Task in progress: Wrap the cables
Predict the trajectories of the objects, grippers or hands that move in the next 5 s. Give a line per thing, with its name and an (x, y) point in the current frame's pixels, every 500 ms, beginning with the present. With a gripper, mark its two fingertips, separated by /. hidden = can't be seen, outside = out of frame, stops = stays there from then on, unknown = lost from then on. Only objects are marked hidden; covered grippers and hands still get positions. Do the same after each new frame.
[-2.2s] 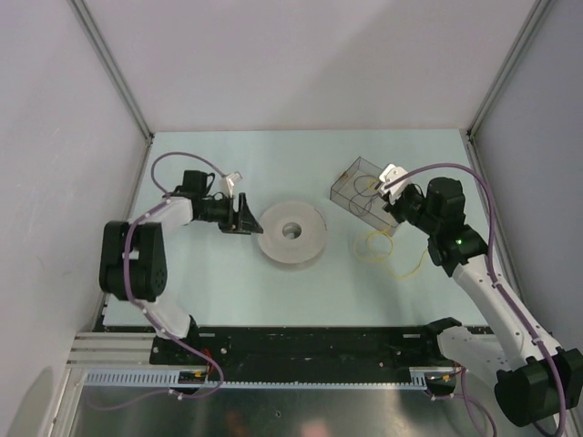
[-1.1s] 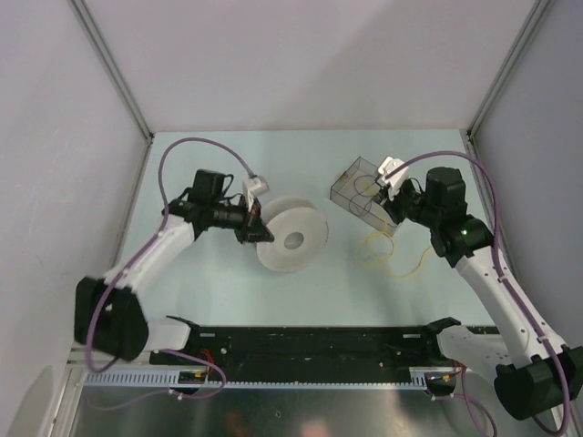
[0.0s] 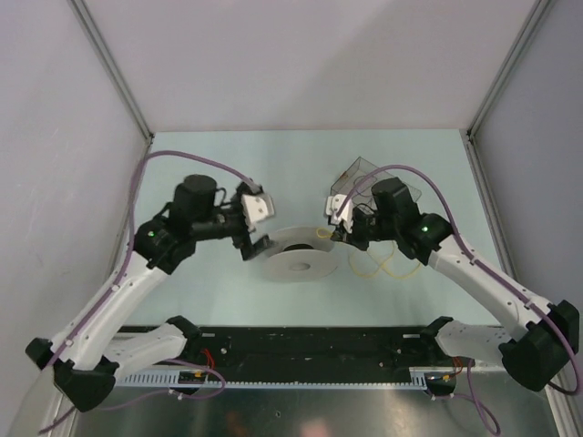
robot's left gripper: (267, 207)/(278, 242) (269, 211)/(279, 236) (283, 234)/(285, 246) (291, 229)/(293, 243) (295, 233)/(297, 242) (297, 235)/(297, 235) (296, 235)/(296, 235) (296, 236)/(296, 236) (297, 236)/(297, 236) (296, 236)/(297, 237) (298, 227)/(299, 235)
robot's right gripper: (331, 237)/(331, 237) (315, 246)/(315, 246) (311, 242)/(311, 242) (307, 240)/(307, 240) (304, 240)/(304, 240) (305, 238)/(305, 238) (312, 242)/(315, 230) (315, 240)/(323, 216) (304, 242)/(307, 228) (304, 238)/(304, 238) (305, 237)/(305, 237)

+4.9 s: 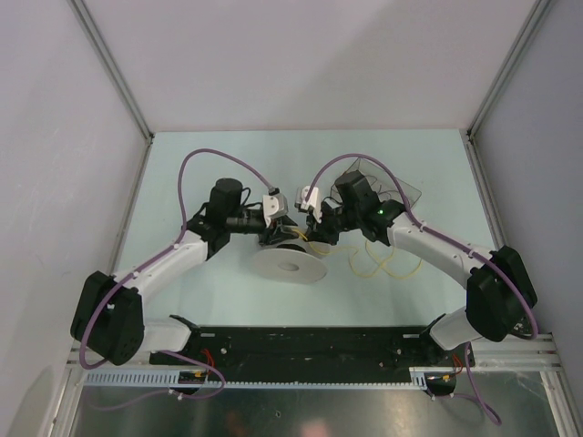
white spool: (291, 253) (291, 253) (292, 253) (293, 252) (292, 252) (280, 250) (275, 252) (271, 244) (264, 231) (255, 213) (245, 193)
yellow cable: (369, 257) (369, 257) (369, 257) (369, 257) (369, 255) (365, 251) (363, 252) (357, 249) (352, 245) (327, 245) (293, 248)
robot's left gripper: (298, 227)/(299, 236) (300, 228)/(300, 232) (298, 229)/(298, 234) (299, 230)/(299, 234) (298, 234)/(298, 234) (285, 231)/(285, 231) (278, 232)/(278, 232) (272, 222)/(272, 222) (262, 210)/(262, 210) (230, 170)/(230, 170) (215, 168)/(215, 168)
robot's right gripper: (305, 237)/(305, 237) (305, 236)/(305, 236) (305, 236)/(305, 236) (306, 235)/(306, 235) (306, 238)/(307, 227) (329, 210)/(346, 183) (344, 223)/(359, 198) (361, 265)/(365, 241) (358, 264)/(358, 257) (333, 258)/(333, 258) (295, 250)/(295, 250)

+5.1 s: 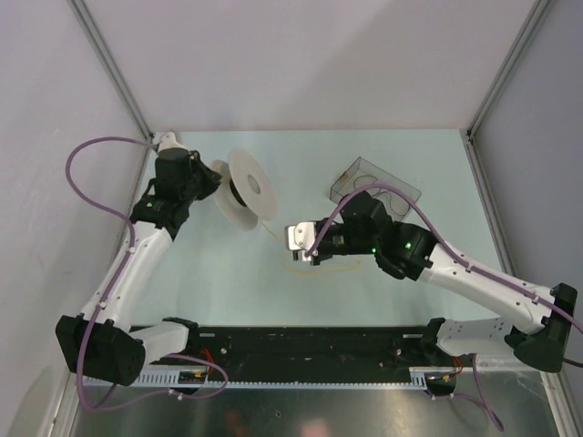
white spool: (243, 189) (253, 217) (259, 222) (256, 194) (249, 153) (247, 126) (255, 127) (249, 120) (232, 116) (247, 176) (255, 206)
yellow cable: (287, 249) (284, 239) (291, 224) (288, 223) (283, 199) (280, 173) (272, 186) (274, 186) (274, 190) (264, 218) (273, 219)
robot's left gripper: (219, 175)/(219, 175) (240, 199)/(240, 199) (248, 203)/(248, 203) (235, 170)/(235, 170) (225, 136)/(225, 136) (208, 101)/(208, 101) (219, 104)/(219, 104) (211, 97)/(211, 97) (194, 105)/(194, 105) (225, 153)/(225, 153) (241, 185)/(241, 185)
robot's right gripper: (287, 241)/(287, 241) (267, 197)/(267, 197) (296, 161)/(296, 161) (317, 188)/(330, 166) (315, 217)/(331, 189) (297, 218)/(311, 188) (280, 198)/(296, 171) (271, 205)/(279, 188) (272, 226)/(272, 226) (276, 242)/(276, 242) (273, 186)/(273, 186)

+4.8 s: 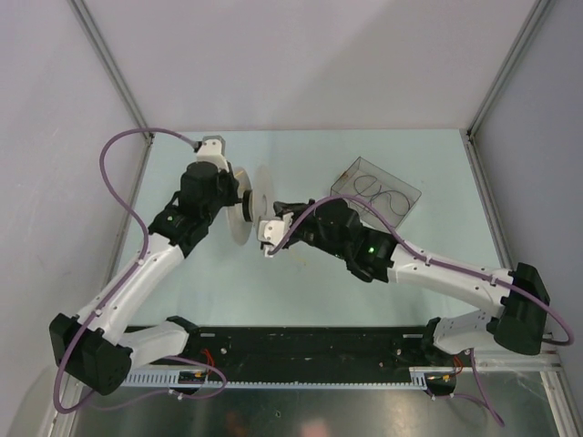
white spool: (251, 205) (266, 210) (266, 208) (267, 185) (266, 168) (271, 151) (267, 136) (248, 129) (253, 182) (263, 213) (270, 214)
yellow cable: (267, 228) (286, 200) (291, 194) (276, 201) (273, 194) (280, 172) (279, 156) (266, 149) (260, 191) (267, 204) (272, 206)
robot's left gripper: (236, 181)/(236, 181) (254, 186)/(254, 186) (251, 184)/(251, 184) (248, 155)/(248, 155) (239, 142)/(239, 142) (243, 125)/(243, 125) (239, 111)/(239, 111) (213, 108)/(213, 108) (228, 154)/(228, 154) (253, 192)/(253, 192) (262, 193)/(262, 193)
robot's right gripper: (275, 203)/(275, 203) (288, 151)/(288, 151) (315, 157)/(316, 155) (313, 199)/(320, 182) (315, 221)/(326, 197) (315, 208)/(328, 182) (308, 208)/(311, 201) (310, 220)/(310, 220) (286, 239)/(286, 239) (278, 173)/(278, 173) (304, 180)/(304, 180)

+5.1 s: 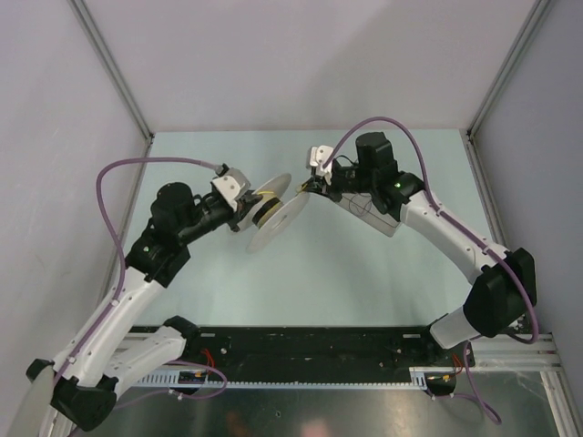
white spool: (271, 212) (270, 211) (269, 215) (266, 229) (273, 214) (278, 191) (279, 181) (281, 173) (280, 164) (278, 155) (278, 151)
yellow cable: (272, 207) (272, 208) (272, 214) (275, 227) (280, 213) (284, 187) (284, 176) (285, 168) (285, 161) (282, 152) (283, 149)
robot's left gripper: (262, 196)/(262, 196) (261, 197)/(261, 197) (260, 202)/(260, 202) (263, 216)/(263, 216) (268, 203)/(268, 203) (261, 156)/(261, 156) (260, 149)/(260, 149) (261, 146)/(261, 146) (260, 141)/(260, 141) (247, 127)/(247, 127) (247, 127)/(247, 127)
robot's right gripper: (304, 185)/(304, 185) (307, 192)/(307, 192) (313, 203)/(313, 202) (332, 214)/(336, 196) (337, 238)/(346, 215) (340, 209)/(353, 190) (337, 191)/(348, 176) (337, 183)/(344, 174) (338, 175)/(338, 175) (334, 175)/(342, 165) (325, 164)/(334, 154)

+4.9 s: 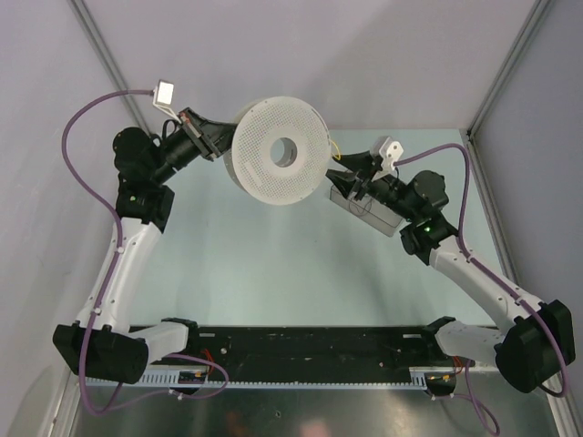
white spool: (278, 150) (279, 151) (277, 150) (274, 140) (270, 148) (270, 156) (269, 159) stops
yellow cable: (282, 148) (283, 150) (282, 149) (277, 143) (272, 152) (270, 160) (269, 163) stops
robot's left gripper: (247, 126)/(247, 126) (248, 128)/(248, 128) (247, 132)/(247, 132) (241, 124)/(241, 124) (245, 135)/(245, 135) (247, 149)/(247, 149) (242, 153)/(242, 153) (238, 152)/(238, 152) stops
robot's right gripper: (324, 168)/(333, 156) (329, 157)/(337, 149) (332, 151)/(332, 151) (310, 169)/(310, 169) (284, 177)/(284, 177) (271, 175)/(271, 175) stops

